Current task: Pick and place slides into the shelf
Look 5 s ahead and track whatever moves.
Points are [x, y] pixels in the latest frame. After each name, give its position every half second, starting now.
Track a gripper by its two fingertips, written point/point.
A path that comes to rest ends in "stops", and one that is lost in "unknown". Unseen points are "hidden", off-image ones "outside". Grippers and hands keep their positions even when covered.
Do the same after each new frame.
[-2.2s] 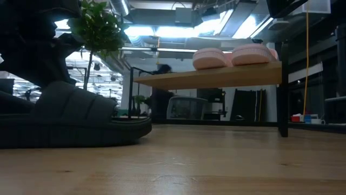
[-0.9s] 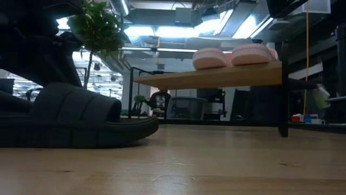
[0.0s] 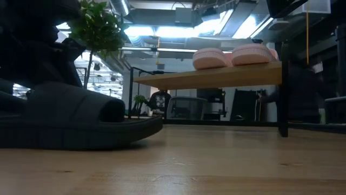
black slide sandal: [72, 121] [70, 121] [71, 121] [71, 121] [83, 101] [103, 67] [123, 35] [141, 20] [154, 29] [165, 42] [174, 45]
robot's left gripper: [84, 99]/[76, 103] [83, 100]/[73, 104] [87, 103]/[78, 107] [85, 104]/[85, 104] [89, 98]/[89, 98] [109, 73]/[109, 73] [129, 19]/[129, 19] [146, 10]/[146, 10] [154, 18]/[154, 18] [163, 32]/[163, 32] [173, 39]/[173, 39]
robot's right gripper: outside outside outside outside outside outside outside outside [184, 4]/[184, 5] outside outside

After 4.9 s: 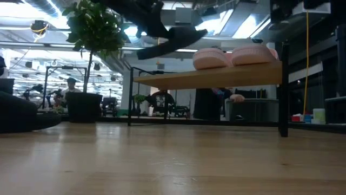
black slide sandal: [172, 43] [183, 54] [183, 58] [179, 61] [176, 65] [175, 67] [183, 65] [190, 63] stops
wooden shelf with black metal frame: [210, 87] [210, 87] [210, 87] [210, 87] [211, 87] [212, 86] [219, 86] [224, 85] stops
pink slide sandal: [215, 59] [215, 59] [215, 59] [215, 59] [215, 59] [217, 58] [223, 57] [228, 55] stops
pink slide sandal: [254, 55] [254, 55] [254, 55] [255, 55] [255, 55] [257, 54] [265, 52] [272, 50] stops
robot's left gripper: [170, 37]/[170, 37] [178, 49]/[178, 49] [179, 53]/[179, 53] [177, 55]/[177, 55] [177, 60]/[177, 60] [180, 67]/[180, 67] [183, 66]/[183, 66] [185, 65]/[186, 65] [184, 65]/[188, 64] [180, 53]/[185, 53] [171, 54]/[173, 54]
robot's right gripper: outside [246, 11]/[246, 11] [245, 11]/[245, 12] [247, 8]/[247, 8] [248, 10]/[248, 10] stops

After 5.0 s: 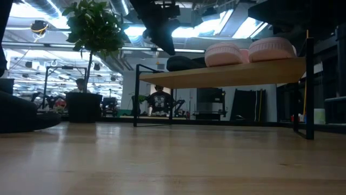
black slide sandal: [190, 63] [190, 63] [190, 63] [190, 63] [190, 63] [190, 63] [194, 62] [199, 60] stops
robot's left gripper: [171, 54]/[173, 54] [166, 60]/[166, 60] [169, 68]/[169, 68] [167, 70]/[167, 70] [169, 69]/[169, 69] [174, 73]/[174, 73] [179, 78]/[179, 78] [184, 72]/[184, 72] [179, 75]/[179, 75] [165, 48]/[165, 48] [131, 33]/[131, 33]
robot's right gripper: [248, 11]/[248, 11] outside outside outside [318, 4]/[317, 4] [296, 16]/[296, 16] [289, 19]/[289, 19] stops

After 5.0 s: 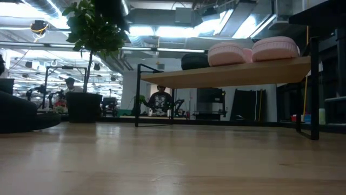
robot's left gripper: [131, 33]/[131, 33] [76, 46]/[76, 46] [37, 42]/[37, 42] outside outside outside outside outside outside [3, 89]/outside [4, 92]/outside

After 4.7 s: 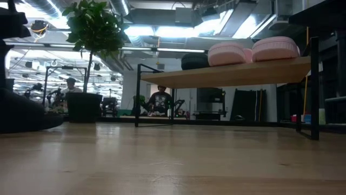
black slide sandal: [21, 113] [22, 113] [36, 98] [67, 62] [98, 25] [124, 17] [146, 28] [157, 38] [159, 48] [161, 58] [162, 60]
robot's left gripper: [4, 91]/outside [1, 93]/outside [17, 87]/[17, 87] [52, 34]/[52, 34] [102, 0]/[102, 0] [147, 1]/[147, 1] [155, 15]/[155, 15] [164, 37]/[164, 37] [168, 43]/[168, 43] [169, 56]/[169, 56] [170, 58]/[170, 58]
robot's right gripper: [289, 19]/[289, 19] [289, 19]/[289, 19] [289, 19]/[289, 19] [289, 19]/[289, 19] [288, 19]/[288, 20] [280, 24]/[280, 24] [280, 24]/[280, 24] [284, 14]/[284, 14] stops

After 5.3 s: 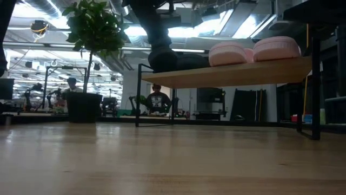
black slide sandal: [163, 60] [161, 61] [161, 62] [161, 62] [161, 62] [161, 62] [160, 63] [158, 64] [157, 65] [159, 66] [161, 67]
pink slide sandal: [231, 55] [231, 55] [231, 55] [231, 55] [231, 55] [231, 55] [229, 55] stops
pink slide sandal: [277, 49] [276, 49] [276, 49] [276, 49] [276, 49] [276, 49] [274, 50] stops
robot's left gripper: [171, 59]/[171, 59] [169, 57]/[169, 60] [170, 49]/[169, 55] [171, 39]/[171, 45] [181, 41]/[181, 41] [181, 45]/[181, 45] [174, 59]/[174, 59] [175, 60]/[175, 60] [172, 62]/[172, 62] [179, 58]/[179, 58] [180, 46]/[180, 46]

